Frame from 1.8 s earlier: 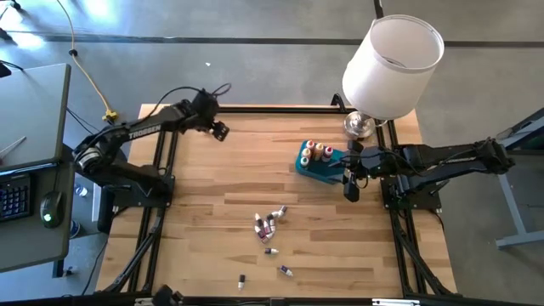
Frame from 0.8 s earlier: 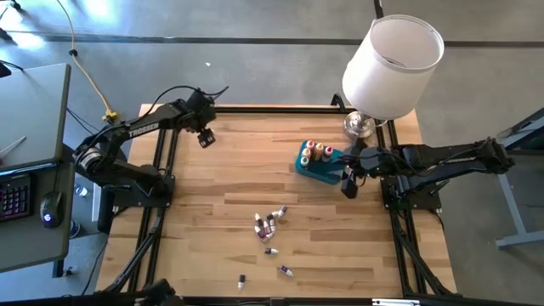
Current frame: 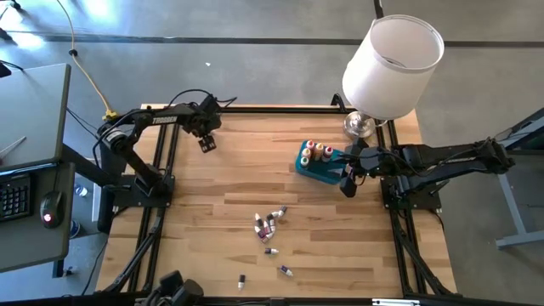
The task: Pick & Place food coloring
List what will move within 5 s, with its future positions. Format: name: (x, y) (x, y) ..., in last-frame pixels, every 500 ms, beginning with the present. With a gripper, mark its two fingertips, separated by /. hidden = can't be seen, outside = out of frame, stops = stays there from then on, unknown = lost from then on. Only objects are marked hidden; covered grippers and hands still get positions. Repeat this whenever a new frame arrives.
white-capped food coloring bottle: hidden (215, 131) (215, 129) (219, 131) (222, 132) (226, 133) (273, 154) (310, 164) hidden (326, 170) (327, 169)
robot's left gripper: (204, 128)/(208, 139) (209, 133)/(211, 138) (207, 131)/(213, 139) (212, 127)/(218, 136) (212, 131)/(215, 136) (224, 138)/(225, 140) (281, 161)/(282, 163) (314, 170)/(315, 173) (320, 162)/(323, 170) (295, 163)/(297, 172) (257, 161)/(261, 171)
robot's right gripper: (329, 171)/(332, 162) (329, 171)/(332, 162) (326, 174)/(329, 165) (324, 174)/(328, 165) (324, 174)/(328, 165) (324, 174)/(328, 165) (324, 174)/(328, 165) (327, 175)/(331, 166) (337, 167)/(343, 160) (340, 178)/(346, 170) (304, 198)/(303, 187)

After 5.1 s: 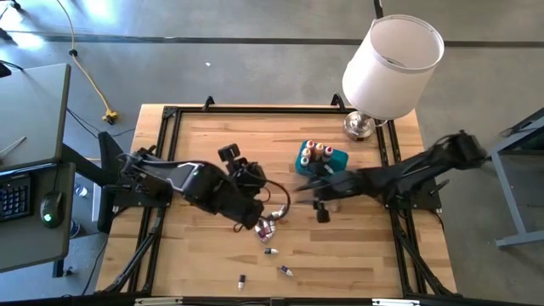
dark food coloring bottle: (281, 211) (281, 211) (281, 211) (281, 211) hidden hidden hidden hidden (336, 161) stops
robot's left gripper: (257, 161)/(261, 171) (257, 165)/(261, 174) (257, 165)/(260, 174) (257, 165)/(261, 174) (257, 165)/(261, 174) (257, 164)/(261, 174) (257, 165)/(261, 174) (251, 179)/(254, 189) (256, 224)/(256, 233) (263, 217)/(260, 224) (259, 221)/(256, 228)
robot's right gripper: (296, 200)/(295, 191) (282, 214)/(279, 206) (284, 209)/(281, 200) (284, 213)/(281, 206) (288, 209)/(287, 206) (325, 171)/(326, 167) (329, 166)/(332, 160) (308, 188)/(309, 180) (305, 199)/(306, 190) stops

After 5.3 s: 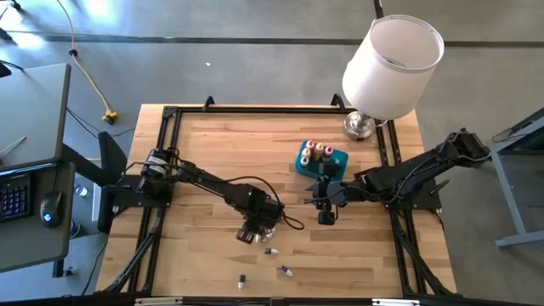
robot's left gripper: (259, 222)/(256, 228) (262, 216)/(261, 220) (322, 187)/(322, 191) (327, 159)/(329, 162) (326, 156)/(329, 164) (319, 152)/(320, 160) (284, 134)/(286, 142) (283, 131)/(286, 140) (283, 132)/(285, 140) (283, 129)/(285, 137) (279, 123)/(282, 131)
robot's right gripper: (305, 199)/(306, 191) (306, 200)/(306, 191) (333, 191)/(336, 184) (350, 192)/(355, 186) (345, 194)/(350, 188) (319, 210)/(322, 202) (284, 244)/(283, 235) (268, 254)/(267, 246) (272, 249)/(272, 241) (288, 217)/(288, 212) (327, 166)/(329, 165)

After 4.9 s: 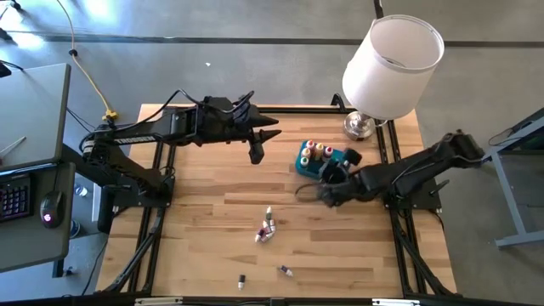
robot's left gripper: (279, 123)/(282, 131) (278, 125)/(280, 133) (277, 126)/(279, 135) (277, 126)/(279, 135) (277, 126)/(279, 135) (277, 127)/(279, 135) (268, 150)/(270, 158) (252, 212)/(251, 220) (241, 248)/(243, 254) (242, 274)/(247, 278) (239, 277)/(245, 281)
robot's right gripper: (325, 168)/(326, 165) (317, 192)/(318, 188) (333, 207)/(333, 199) (338, 209)/(337, 201) (337, 208)/(337, 203) (316, 178)/(317, 173) (328, 168)/(330, 163) (321, 167)/(323, 161) (304, 176)/(305, 170) (302, 184)/(302, 178) (302, 185)/(302, 178)

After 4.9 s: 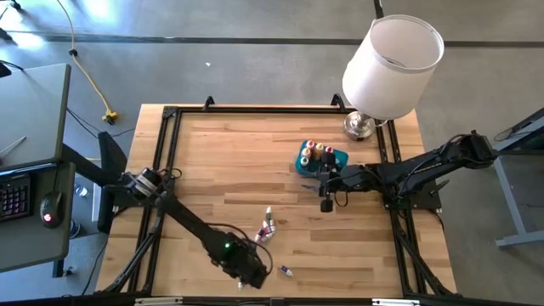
black food coloring bottle: (241, 282) hidden hidden hidden hidden hidden hidden hidden hidden (319, 167) (319, 167)
robot's left gripper: (240, 275)/(247, 279) (236, 279)/(243, 283) (233, 270)/(239, 274) (242, 262)/(244, 263) (281, 212)/(283, 214) (321, 165)/(322, 168) (323, 156)/(324, 162) (329, 151)/(332, 160) (289, 145)/(293, 153) (273, 158)/(278, 166) (274, 177)/(278, 186)
robot's right gripper: (302, 185)/(302, 178) (302, 185)/(303, 178) (302, 185)/(303, 178) (303, 194)/(303, 187) (322, 221)/(322, 214) (338, 223)/(339, 217) (337, 223)/(338, 217) (327, 223)/(328, 216) (307, 240)/(307, 233) (286, 268)/(287, 261) (287, 268)/(288, 262)

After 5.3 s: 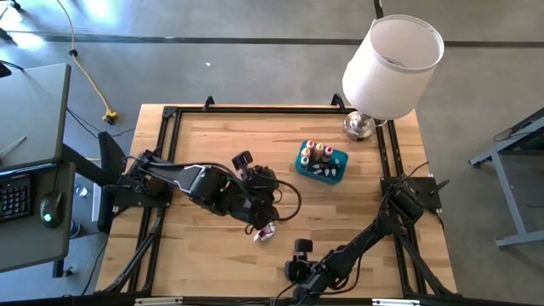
red food coloring bottle: (259, 235) (259, 235) (259, 235) (259, 235) (259, 235) (262, 235) (274, 238) (286, 241) (302, 231) hidden (337, 208)
robot's left gripper: (273, 173)/(278, 181) (271, 160)/(275, 169) (265, 157)/(268, 166) (263, 157)/(267, 166) (259, 156)/(263, 165) (239, 160)/(243, 169) (253, 223)/(257, 229) (257, 227)/(261, 233) (267, 223)/(270, 230) stops
robot's right gripper: (289, 265)/(290, 261) (315, 202)/(316, 199) (326, 164)/(328, 161) (329, 170)/(330, 167) (321, 168)/(323, 162) (308, 195)/(309, 186) (309, 203)/(309, 195) (309, 203)/(309, 195) (308, 220)/(309, 212) (309, 218)/(311, 211) (335, 207)/(338, 201)

